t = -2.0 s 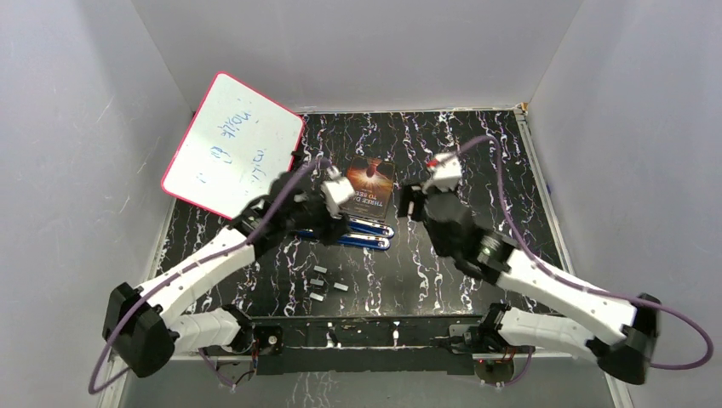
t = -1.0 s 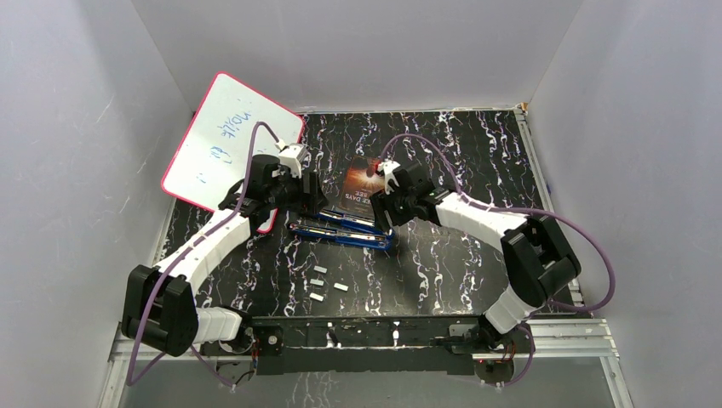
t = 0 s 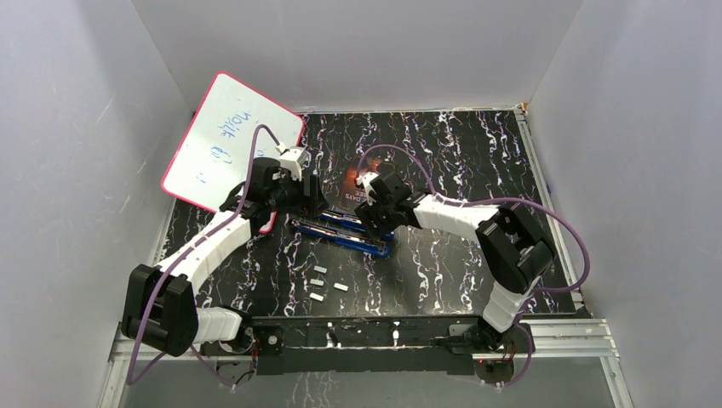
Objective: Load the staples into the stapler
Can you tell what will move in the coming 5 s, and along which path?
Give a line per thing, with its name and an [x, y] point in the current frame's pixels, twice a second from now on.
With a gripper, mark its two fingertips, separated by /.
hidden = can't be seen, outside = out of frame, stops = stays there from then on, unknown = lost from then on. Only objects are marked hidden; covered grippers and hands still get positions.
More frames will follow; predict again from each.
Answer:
robot's left gripper: [306, 199]/[328, 204] [306, 199]/[328, 204] [300, 196]/[324, 200] [288, 186]/[312, 187] stops
robot's right gripper: [368, 236]/[384, 225] [368, 245]/[383, 234] [368, 242]/[385, 229] [349, 277]/[360, 259] [343, 279]/[354, 258] [343, 270]/[355, 246] [348, 269]/[360, 245] [347, 283]/[355, 259] [347, 290]/[353, 266] [351, 297]/[355, 273] [347, 296]/[351, 276]

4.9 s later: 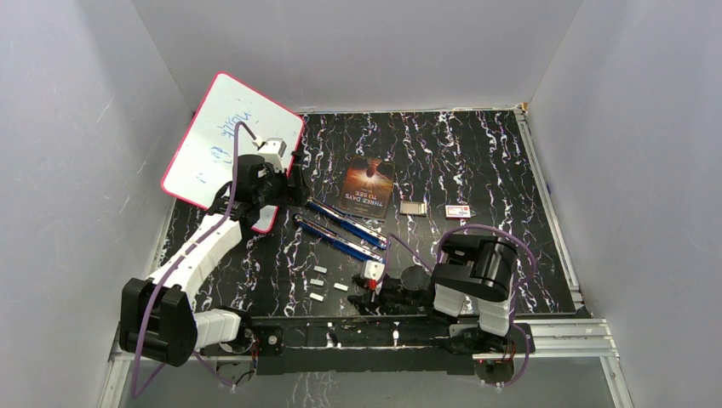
silver staple strip: [341, 286] [341, 286] [341, 286] [339, 282] [338, 268] [347, 223] [359, 234] [355, 246] stops
robot's right gripper: [347, 295]/[351, 278] [343, 295]/[348, 280] [341, 290]/[345, 279] [342, 285]/[343, 282] [329, 266]/[331, 263] [360, 224]/[361, 221] [363, 236]/[364, 234] [360, 244]/[362, 241] stops

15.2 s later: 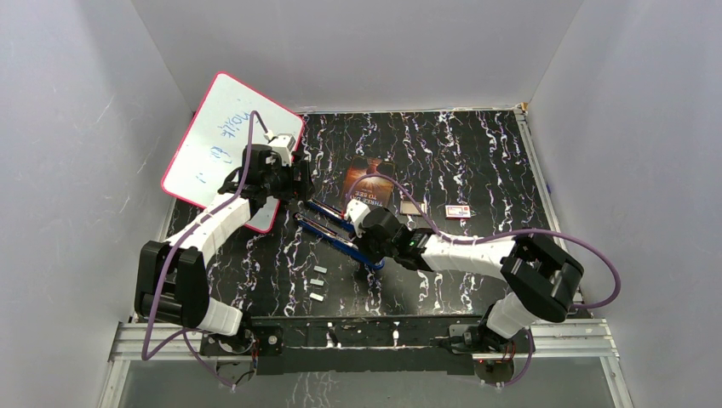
silver staple strip: [352, 245] [352, 243] hidden hidden hidden hidden hidden hidden hidden hidden [337, 287]
robot's right gripper: [360, 250]/[363, 246] [358, 247]/[362, 242] [355, 255]/[361, 245] [357, 249]/[362, 239] [352, 251]/[356, 239] [356, 257]/[359, 245] [357, 258]/[359, 247] [357, 254]/[358, 250] [356, 251]/[357, 248] [346, 264]/[347, 260] [339, 289]/[340, 285]

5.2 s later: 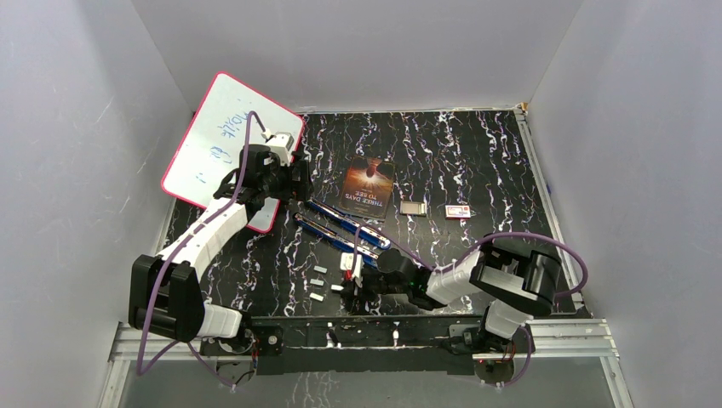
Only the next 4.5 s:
silver staple strip: [337, 287] [339, 289] [340, 289] [340, 289] [340, 289] [339, 289] [338, 290] [339, 285] [348, 259] [357, 234]
robot's right gripper: [339, 290]/[340, 286] [342, 296]/[344, 283] [340, 295]/[343, 282] [342, 293]/[345, 281] [340, 293]/[343, 280] [340, 294]/[342, 283] [341, 293]/[342, 288] [342, 291]/[343, 288] [338, 264]/[339, 261] [364, 228]/[365, 225]

